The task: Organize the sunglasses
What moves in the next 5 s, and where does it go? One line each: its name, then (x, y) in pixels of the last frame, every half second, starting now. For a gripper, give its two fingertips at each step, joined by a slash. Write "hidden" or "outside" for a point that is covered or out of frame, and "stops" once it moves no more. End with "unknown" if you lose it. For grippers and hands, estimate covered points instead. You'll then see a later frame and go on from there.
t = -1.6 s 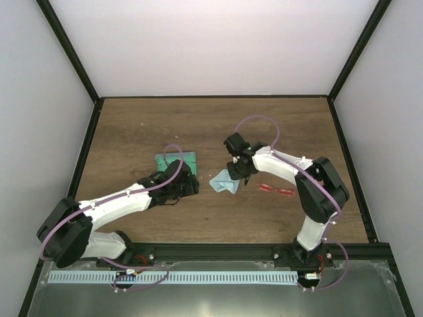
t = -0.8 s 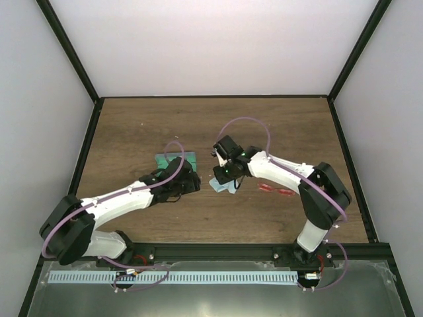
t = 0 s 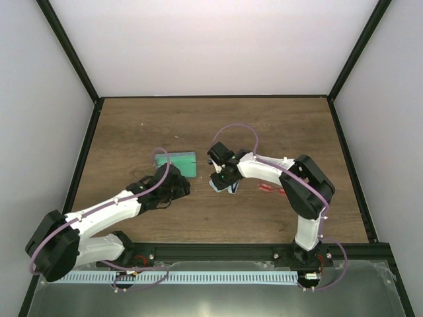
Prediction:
light blue cleaning cloth: (224, 183) (224, 183) (224, 183) (224, 184) (225, 188) (225, 193) (226, 197) (226, 200) stops
robot's left gripper: (177, 189)/(190, 185) (176, 190)/(190, 186) (176, 191)/(190, 186) (176, 192)/(189, 188) (176, 192)/(189, 188) (176, 193)/(190, 188) (180, 193)/(193, 189) (191, 183)/(204, 180) (202, 183)/(216, 182) (207, 193)/(220, 192) (206, 195)/(219, 194)
robot's right gripper: (219, 184)/(221, 182) (220, 179)/(220, 179) (216, 183)/(224, 179) (220, 183)/(221, 182) (221, 180)/(221, 180) (222, 199)/(222, 198) (226, 208)/(227, 208) (221, 213)/(225, 210) (225, 202)/(228, 201) (228, 201)/(233, 199) (227, 204)/(231, 202)

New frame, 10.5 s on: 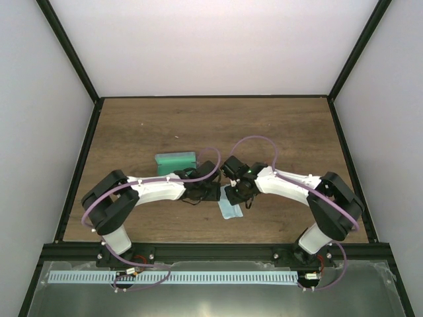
light blue cleaning cloth: (229, 202) (230, 203) (230, 203) (230, 203) (232, 202) (234, 202) (234, 202) (235, 201) stops
robot's right gripper: (234, 198)/(235, 198) (236, 196)/(237, 195) (238, 196)/(240, 195) (228, 198)/(232, 197) (232, 196)/(234, 196) (239, 196)/(242, 196) (243, 192)/(248, 191) (235, 194)/(237, 194) (238, 193)/(241, 193) (246, 187)/(248, 187) (249, 181)/(251, 181)

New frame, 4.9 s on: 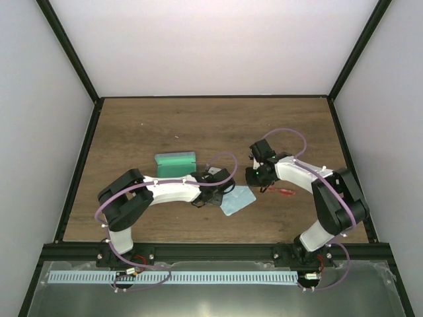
light blue cleaning cloth: (236, 199) (236, 199) (236, 199) (235, 198) (228, 199) (219, 199) stops
robot's left gripper: (202, 195)/(215, 198) (202, 195)/(216, 198) (202, 195)/(216, 198) (202, 195)/(215, 198) (196, 193)/(210, 196) (183, 193)/(198, 197) (180, 191)/(202, 197) (174, 190)/(197, 191) (181, 189)/(200, 187) (204, 204)/(204, 204) (212, 207)/(212, 207)
robot's right gripper: (250, 181)/(252, 181) (234, 186)/(238, 186) (236, 191)/(238, 191) (237, 188)/(237, 188) (237, 178)/(239, 178) (239, 185)/(241, 184) (229, 193)/(229, 193) (232, 201)/(232, 201) (232, 211)/(234, 211) (219, 197)/(220, 197) (216, 199)/(216, 198)

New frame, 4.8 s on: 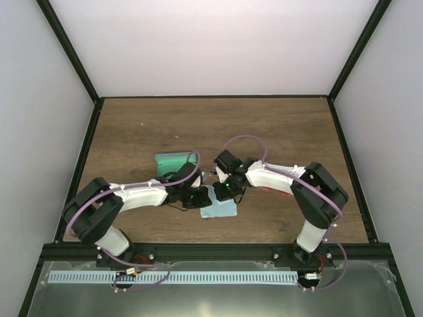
robot's left gripper: (212, 204)/(212, 204) (212, 207)/(212, 207) (211, 208)/(211, 208) (211, 208)/(211, 208) (211, 207)/(211, 207) (211, 208)/(211, 208) (211, 208)/(211, 208) (210, 191)/(215, 192) (222, 191)/(229, 193) (223, 187)/(230, 187) (216, 170)/(228, 169)
robot's right gripper: (217, 198)/(218, 198) (218, 201)/(218, 201) (224, 191)/(225, 191) (223, 182)/(224, 181) (218, 202)/(219, 202) (224, 192)/(225, 191) (224, 175)/(225, 175) (230, 187)/(231, 187) (233, 200)/(235, 200) (234, 197)/(236, 197) (228, 190)/(230, 190)

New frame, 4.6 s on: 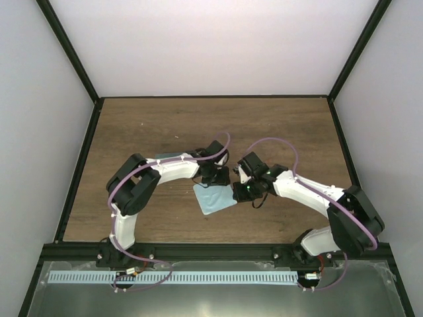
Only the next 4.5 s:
light blue cleaning cloth: (215, 196) (213, 194) (211, 192) (214, 192) (220, 193) (219, 191) (223, 183) stops
robot's left gripper: (222, 183)/(229, 183) (214, 165)/(227, 163) (181, 161)/(194, 157) (180, 163)/(193, 159) (185, 165)/(198, 161) (186, 165)/(199, 161) (194, 162)/(205, 161) (208, 162)/(216, 164) (206, 167)/(214, 170) (207, 168)/(211, 169)
robot's right gripper: (234, 197)/(235, 197) (226, 188)/(228, 188) (210, 197)/(212, 196) (217, 203)/(220, 203) (229, 191)/(232, 191) (231, 181)/(233, 181) (231, 166)/(234, 166) (235, 155)/(238, 155) stops

